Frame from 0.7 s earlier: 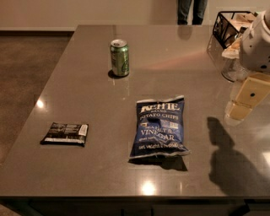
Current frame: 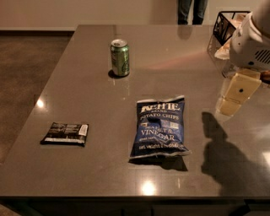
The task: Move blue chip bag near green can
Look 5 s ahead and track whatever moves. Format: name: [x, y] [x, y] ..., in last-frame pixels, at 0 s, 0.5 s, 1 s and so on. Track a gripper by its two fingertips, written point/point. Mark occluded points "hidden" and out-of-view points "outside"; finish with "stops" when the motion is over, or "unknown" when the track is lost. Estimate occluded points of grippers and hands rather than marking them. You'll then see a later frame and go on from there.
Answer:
blue chip bag: [159, 129] [159, 129] [159, 129] [159, 129] [159, 129] [158, 126] [155, 119] [151, 111] [144, 99] [139, 87] [141, 81]
robot gripper: [219, 119]/[224, 92] [192, 122]/[201, 94] [165, 125]/[178, 97] [147, 123]/[173, 100] [140, 123]/[179, 104] [139, 121]/[181, 105] [141, 112]/[169, 101] [143, 103]/[156, 97] [139, 90]/[146, 86] [134, 78]/[141, 74] [136, 72]/[142, 68]

